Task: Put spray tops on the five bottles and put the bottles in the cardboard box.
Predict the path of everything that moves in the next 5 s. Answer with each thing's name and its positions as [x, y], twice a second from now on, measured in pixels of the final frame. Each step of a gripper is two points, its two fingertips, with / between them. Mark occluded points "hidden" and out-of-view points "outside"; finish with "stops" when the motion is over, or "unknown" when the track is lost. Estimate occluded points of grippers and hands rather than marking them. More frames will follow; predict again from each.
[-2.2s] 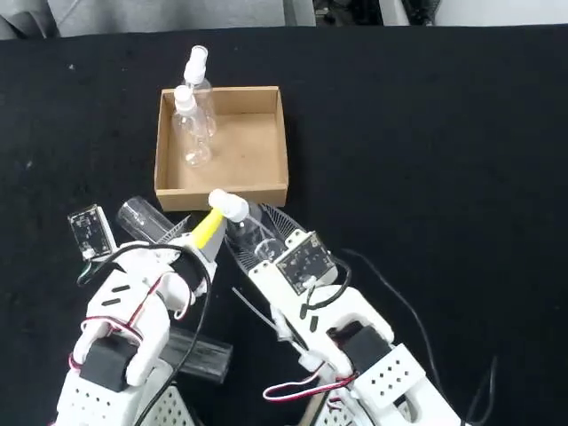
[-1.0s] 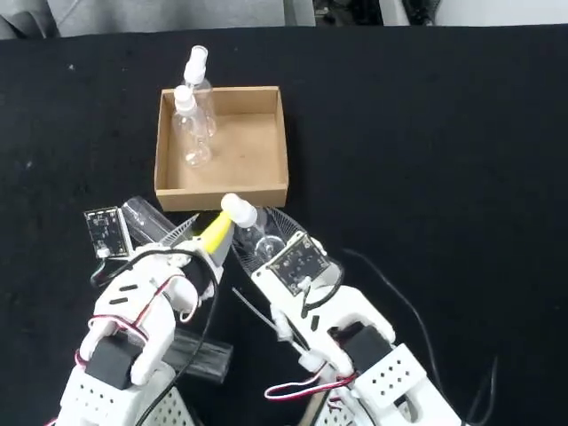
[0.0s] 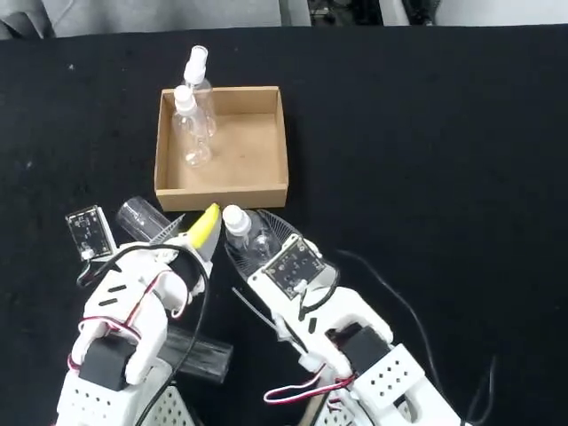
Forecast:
clear bottle with white spray top: [249, 236] [256, 232] [262, 228] [267, 225] [267, 225] [266, 226] [274, 215] [277, 193] [264, 180] [244, 163] [217, 143]
left gripper: [185, 214]/[217, 204] [162, 210]/[192, 198] [139, 206]/[168, 191] [109, 207]/[136, 187] [84, 225]/[107, 203] [72, 228]/[79, 220] stops
right gripper: [225, 242]/[257, 209] [230, 238]/[263, 207] [236, 234]/[269, 204] [240, 231]/[274, 201] [240, 232]/[274, 202] [240, 233]/[273, 204] [248, 219]/[284, 193] [249, 200]/[292, 169] [234, 188]/[284, 151] [214, 170]/[261, 133] [188, 152]/[231, 122]

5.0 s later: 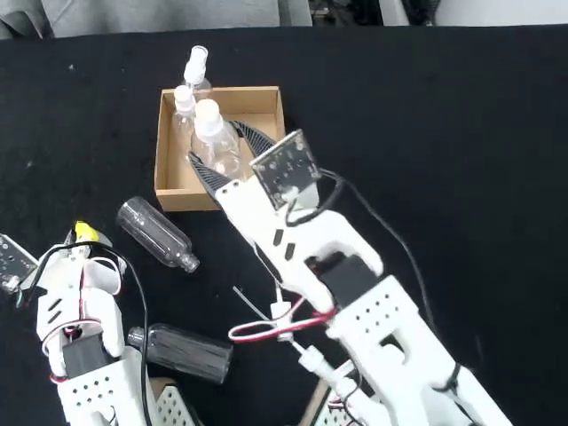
clear bottle with white spray top: [217, 143] [206, 140] [195, 138] [188, 141] [185, 146] [181, 150] [186, 151] [192, 153] stops
left gripper: [72, 229]/[77, 222] [72, 229]/[77, 222] [72, 229]/[77, 222] [72, 229]/[77, 222] [72, 229]/[77, 222] [72, 229]/[77, 222] [72, 229]/[77, 222] [72, 229]/[77, 222] [70, 229]/[75, 222] [59, 232]/[65, 224] [49, 234]/[54, 226]
right gripper: [188, 152]/[231, 122] [179, 147]/[219, 118] [171, 142]/[208, 115] [164, 139]/[199, 118] [159, 146]/[196, 125] [154, 153]/[192, 132] [160, 159]/[201, 138] [168, 165]/[211, 142] [171, 168]/[214, 145] [178, 175]/[221, 152] [185, 182]/[227, 158]

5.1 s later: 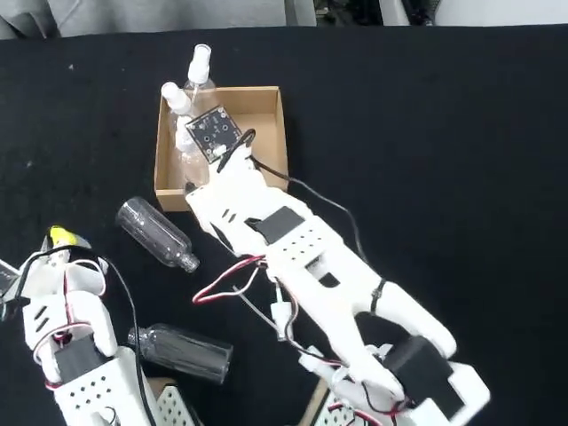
clear bottle without top: [157, 233] [157, 233] [157, 233] hidden hidden hidden [154, 245] [168, 251] [184, 262] [204, 275] [228, 275]
left gripper: [47, 234]/[52, 226] [24, 241]/[29, 232] [23, 240]/[28, 232] [6, 246]/[10, 237] [0, 248]/[4, 240] [0, 248]/[4, 241] [0, 248]/[4, 241] [0, 248]/[4, 241] [0, 248]/[4, 241] [0, 248]/[4, 241] [10, 245]/[14, 237]
right gripper: [186, 184]/[228, 160] [163, 251]/[197, 217] [147, 260]/[177, 223] [142, 262]/[170, 219] [142, 258]/[167, 217] [141, 258]/[165, 221] [139, 259]/[163, 227] [151, 264]/[177, 233] [166, 274]/[193, 242] [185, 287]/[214, 255] [208, 286]/[240, 256]

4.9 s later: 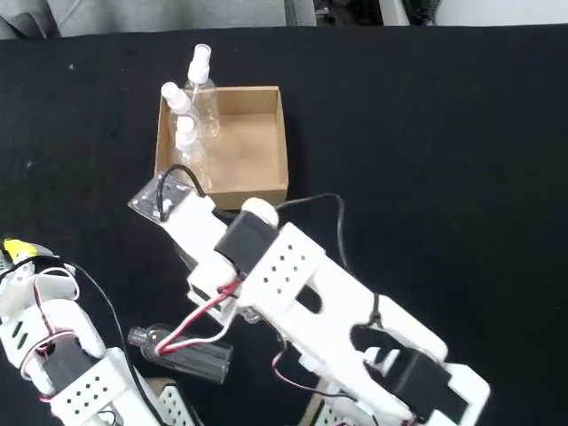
clear bottle without top: [216, 278] [279, 262] [338, 249] [363, 234] [368, 217] [361, 215] [352, 235] stops
left gripper: [0, 248]/[4, 241] [51, 229]/[57, 221] [89, 215]/[97, 208] [80, 219]/[87, 212] [78, 219]/[85, 212] [78, 219]/[85, 212] [78, 219]/[85, 212] [78, 219]/[85, 212] [74, 221]/[81, 214] [70, 222]/[76, 215] [68, 223]/[75, 216]
right gripper: [195, 291]/[226, 258] [258, 267]/[295, 248] [317, 248]/[358, 241] [346, 222]/[381, 240] [355, 200]/[382, 231] [350, 198]/[375, 229] [338, 217]/[367, 247] [332, 210]/[375, 248] [331, 224]/[379, 238] [330, 238]/[383, 228] [340, 251]/[378, 219]

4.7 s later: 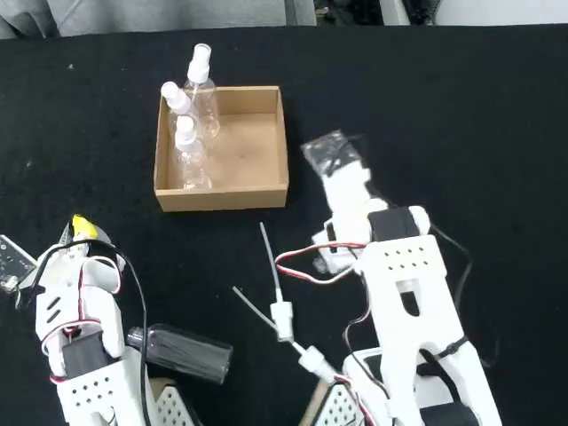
right gripper: [330, 244]/[384, 224] [346, 256]/[373, 215] [359, 267]/[364, 209] [358, 271]/[362, 212] [357, 275]/[359, 216] [351, 282]/[357, 223] [346, 279]/[359, 220] [344, 275]/[365, 222] [342, 271]/[371, 223] [344, 264]/[377, 218] [351, 271]/[370, 217]

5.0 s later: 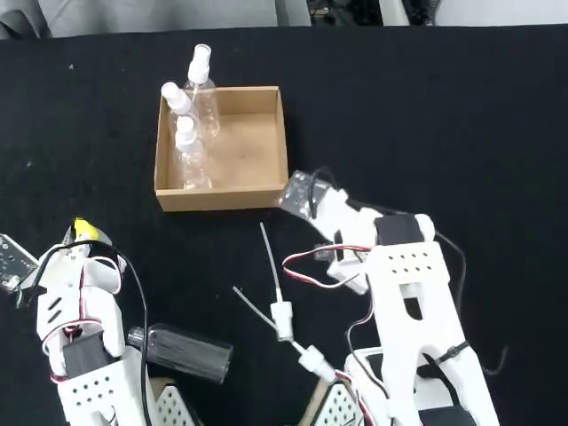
clear bottle without top: [358, 240] [358, 240] [358, 240] [358, 240] [358, 240] [358, 240] [358, 240] [359, 241] [360, 239] [361, 221] [359, 195]
right gripper: [351, 271]/[370, 217] [355, 272]/[363, 216] [356, 270]/[359, 215] [356, 267]/[354, 214] [357, 264]/[350, 214] [363, 264]/[357, 216] [363, 262]/[357, 218] [363, 260]/[358, 221] [363, 257]/[359, 221] [363, 240]/[361, 202] [361, 216]/[360, 176]

